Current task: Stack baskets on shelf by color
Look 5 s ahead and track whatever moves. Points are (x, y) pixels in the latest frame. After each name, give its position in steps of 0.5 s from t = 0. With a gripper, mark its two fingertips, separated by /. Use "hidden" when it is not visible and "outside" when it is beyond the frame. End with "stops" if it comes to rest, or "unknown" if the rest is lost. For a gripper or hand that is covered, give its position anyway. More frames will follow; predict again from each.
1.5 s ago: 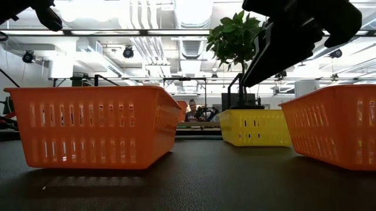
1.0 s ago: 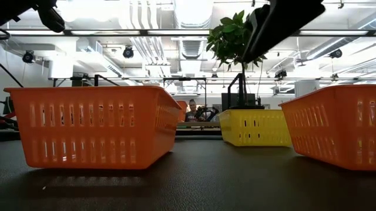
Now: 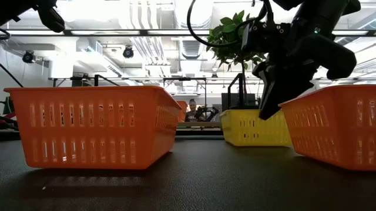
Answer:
yellow plastic basket: (261, 128) (245, 111) (229, 95) (213, 78) (213, 93) (213, 101) (213, 103) (213, 108) (214, 111) stops
left gripper: (59, 32)/(63, 29) (57, 31)/(61, 28) (54, 29)/(59, 27) stops
right gripper: (264, 120)/(260, 115) (247, 102)/(243, 99) (230, 85)/(227, 82) (213, 67)/(211, 65) (212, 85)/(211, 83) (212, 94)/(211, 92) (212, 97)/(211, 95) (212, 99)/(211, 96) (213, 99)/(211, 96) (213, 98)/(211, 96) (209, 104)/(207, 102)

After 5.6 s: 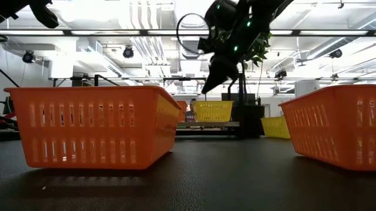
left gripper: (53, 28)/(58, 25) (59, 30)/(64, 26) (67, 9)/(72, 6) outside outside outside outside outside (115, 17)/(122, 16) (100, 12)/(112, 11) (85, 29)/(103, 23)
right gripper: (203, 94)/(201, 91) (200, 64)/(197, 60) (203, 64)/(200, 59) (204, 64)/(201, 59) (204, 68)/(201, 63) (204, 68)/(201, 62) (204, 68)/(201, 63) (205, 62)/(203, 56) (208, 46)/(206, 40) (229, 41)/(227, 36) (238, 41)/(236, 36)

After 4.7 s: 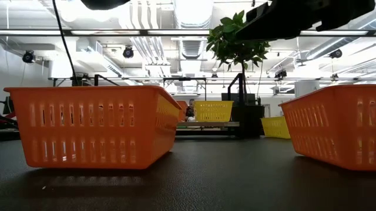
orange plastic basket: (96, 126) (96, 126) (96, 126) (96, 126) (101, 93) (106, 60) (123, 63) (143, 75) (163, 86) (168, 96) (168, 105)
left gripper: (94, 9)/(109, 9) (79, 42)/(100, 32) (84, 65)/(94, 63) (59, 93)/(101, 108) (75, 53)/(102, 62) (91, 13)/(102, 16) (114, 25)/(121, 27) (139, 51)/(144, 51) (165, 77)/(167, 75) (171, 81)/(173, 79) (172, 80)/(175, 78)
right gripper: (237, 39)/(236, 34) (239, 42)/(237, 37) (238, 44)/(237, 39) (238, 45)/(236, 39) (241, 49)/(238, 43) (243, 53)/(240, 47) stops

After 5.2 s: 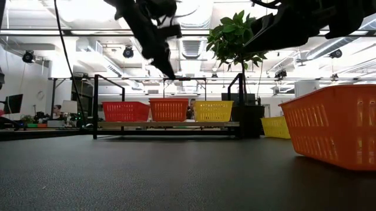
left gripper: (172, 80)/(175, 78) (192, 38)/(194, 36) outside outside outside outside outside outside outside outside outside
right gripper: (246, 53)/(243, 47) (246, 55)/(243, 50) (247, 57)/(244, 52) (247, 57)/(244, 52) (247, 57)/(244, 52) (247, 57)/(244, 52) (247, 57)/(244, 52) (244, 54)/(242, 49) (241, 49)/(240, 43) (239, 42)/(237, 38) (238, 41)/(236, 37)

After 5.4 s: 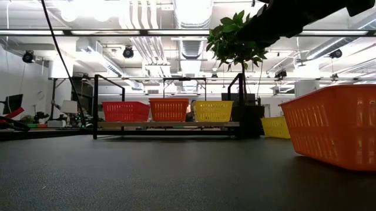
yellow plastic basket: (287, 127) (287, 127) (287, 127) (287, 127) (287, 127) (287, 127) (287, 127) (287, 127) (287, 127) (287, 127) (301, 125)
right gripper: (237, 40)/(236, 36) (237, 40)/(236, 36) (237, 38)/(235, 33) (238, 35)/(237, 30) (258, 43)/(256, 38) (290, 57)/(287, 54) (306, 79)/(300, 76) (304, 107)/(294, 103) (304, 120)/(292, 116) (303, 127)/(297, 124) (304, 125)/(300, 123)

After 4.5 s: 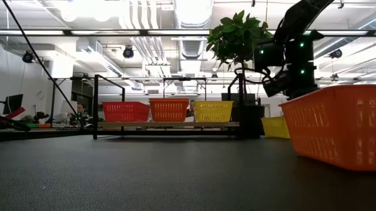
yellow plastic basket: (287, 127) (301, 125) (289, 93) (277, 61) (233, 67) (200, 75) (206, 86) (209, 93) (210, 97) stops
right gripper: (303, 127)/(297, 124) (304, 125)/(300, 123) (290, 88)/(287, 85) (275, 52)/(274, 47) (231, 63)/(231, 59) (200, 76)/(200, 72) (206, 84)/(206, 80) (207, 88)/(207, 85) (203, 82)/(203, 80) (192, 78)/(192, 76) (193, 81)/(192, 79)

